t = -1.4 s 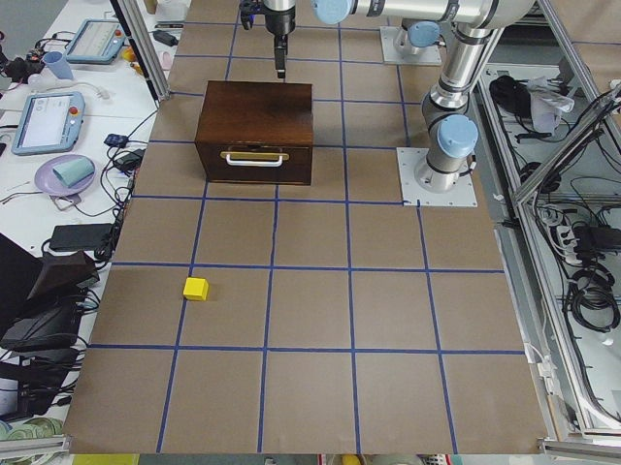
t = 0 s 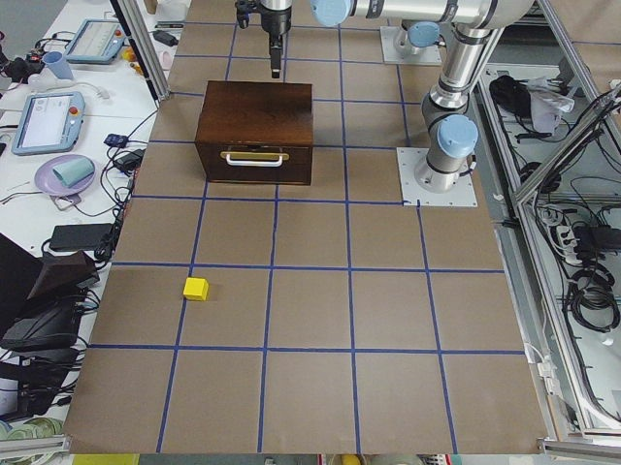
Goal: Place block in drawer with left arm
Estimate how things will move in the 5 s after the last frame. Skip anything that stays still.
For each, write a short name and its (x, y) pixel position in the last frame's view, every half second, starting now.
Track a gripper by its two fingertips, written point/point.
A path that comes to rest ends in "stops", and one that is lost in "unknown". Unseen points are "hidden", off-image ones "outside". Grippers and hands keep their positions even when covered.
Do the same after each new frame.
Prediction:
robot's left gripper: (276, 78)/(275, 58) (277, 78)/(276, 58) (275, 82)/(274, 62) (262, 109)/(262, 88) (245, 156)/(248, 131) (226, 188)/(230, 160) (222, 206)/(225, 176) (222, 206)/(224, 176) (230, 197)/(232, 168) (238, 181)/(240, 152) (245, 182)/(246, 154)

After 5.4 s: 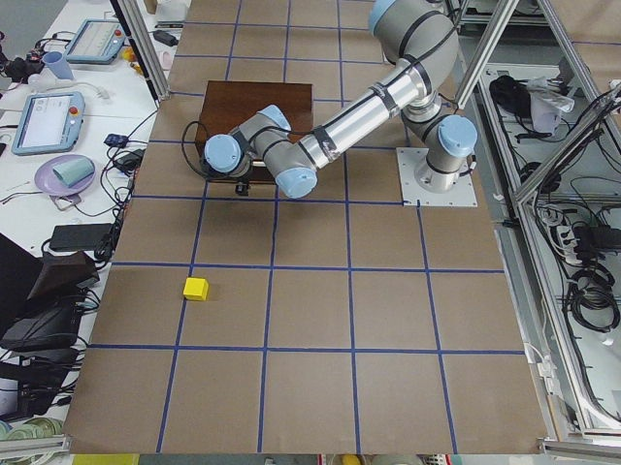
robot's left gripper: (248, 186)/(249, 158) (251, 187)/(252, 161) (252, 188)/(253, 162) (253, 188)/(254, 164) (254, 192)/(255, 169) (255, 196)/(256, 173) (256, 200)/(257, 177) (257, 203)/(258, 179) (258, 208)/(259, 184) (257, 210)/(258, 187) (258, 215)/(259, 191)

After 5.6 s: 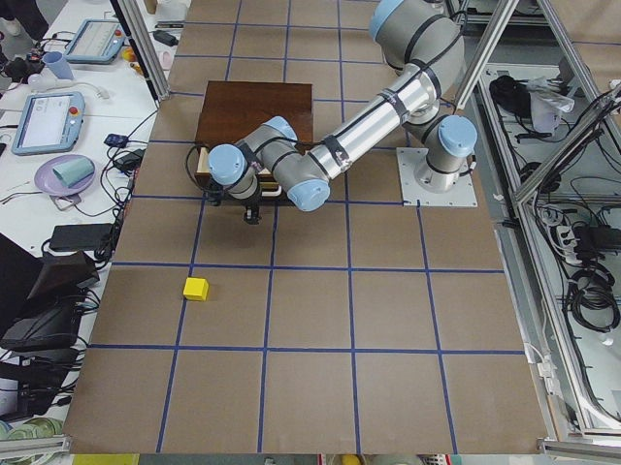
robot's left gripper: (258, 217)/(259, 193) (259, 222)/(260, 198) (260, 223)/(260, 199) (260, 218)/(261, 193) (264, 205)/(265, 178) (240, 225)/(243, 199) (212, 249)/(216, 221) (199, 270)/(203, 242) (198, 291)/(202, 263) (194, 302)/(200, 273) (191, 301)/(197, 273)

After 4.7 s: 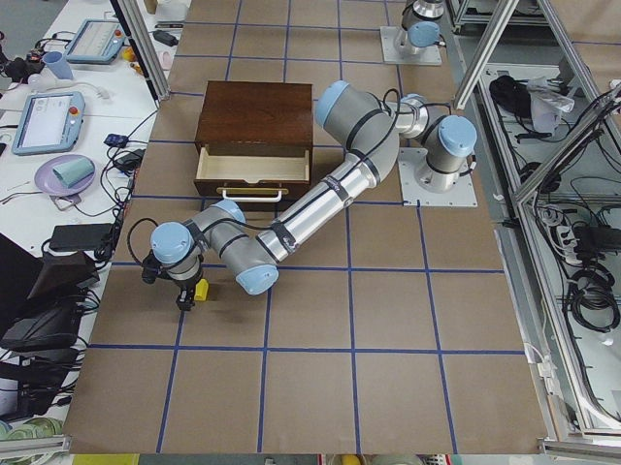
yellow block: (196, 289) (196, 289) (196, 289) (197, 289) (200, 283) (209, 261) (218, 238) (231, 201) (243, 172) (253, 166) (261, 162)
robot's left gripper: (192, 303)/(199, 274) (190, 301)/(196, 272) (190, 302)/(196, 274) (192, 302)/(197, 276) (193, 297)/(196, 280) (196, 283)/(200, 266) (212, 248)/(215, 231) (230, 210)/(231, 193) (242, 177)/(242, 161) (253, 166)/(253, 151) (258, 171)/(258, 157)

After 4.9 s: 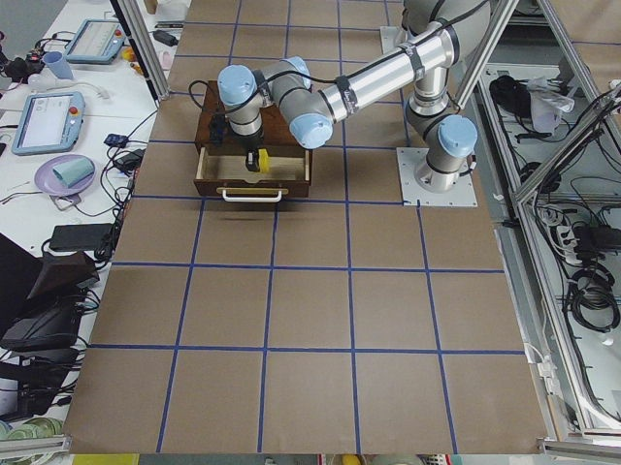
robot's left gripper: (257, 170)/(257, 155) (259, 174)/(260, 159) (259, 177)/(259, 158) (257, 174)/(257, 148) (268, 151)/(268, 125) (284, 122)/(285, 97) (285, 103)/(285, 81) (276, 92)/(278, 71) (271, 91)/(274, 70) stops

